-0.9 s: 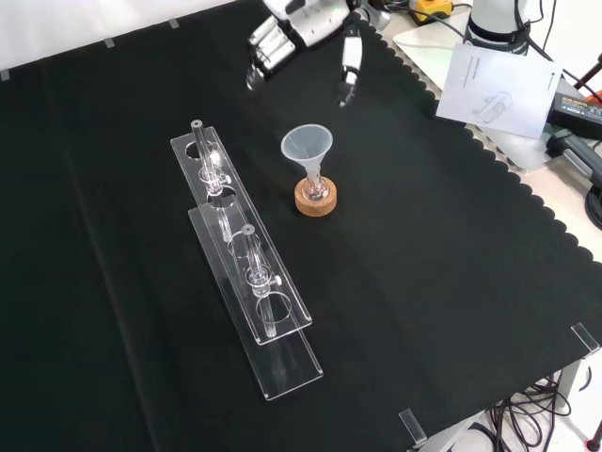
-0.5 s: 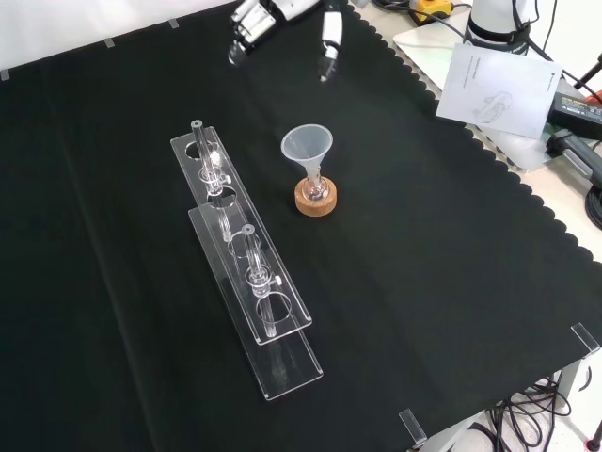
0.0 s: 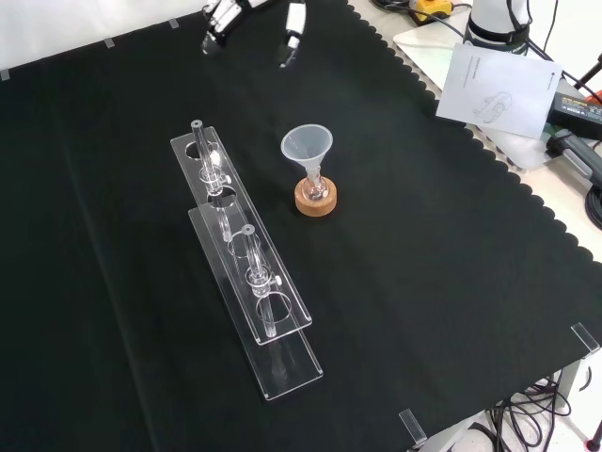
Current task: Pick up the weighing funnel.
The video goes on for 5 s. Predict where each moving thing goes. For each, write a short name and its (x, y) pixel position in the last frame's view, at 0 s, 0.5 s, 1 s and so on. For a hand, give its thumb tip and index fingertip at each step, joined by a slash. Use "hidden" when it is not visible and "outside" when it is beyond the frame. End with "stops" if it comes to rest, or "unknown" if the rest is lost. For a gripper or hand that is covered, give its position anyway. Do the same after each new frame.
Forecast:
white five-fingered robot hand: (282, 66)/(207, 52) (258, 84)/(188, 77) (243, 112)/(179, 111) (240, 133)/(182, 133) (243, 144)/(186, 144) (241, 151)/(184, 152) (240, 154)/(184, 155) (238, 155)/(184, 156) (237, 156)/(186, 158) stops

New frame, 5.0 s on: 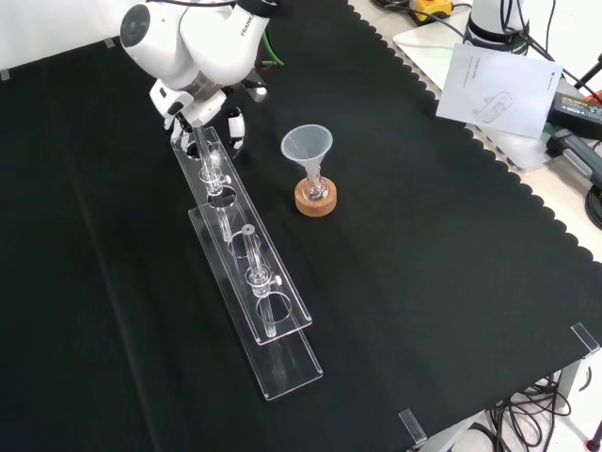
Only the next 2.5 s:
small glass weighing funnel: (214, 161) (214, 161) (215, 159) (213, 150) (213, 134) (214, 115)
white five-fingered robot hand: (233, 158)/(187, 161) (234, 162)/(190, 164) (233, 160)/(195, 163) (232, 151)/(191, 152) (232, 136)/(190, 135) (233, 119)/(192, 115)

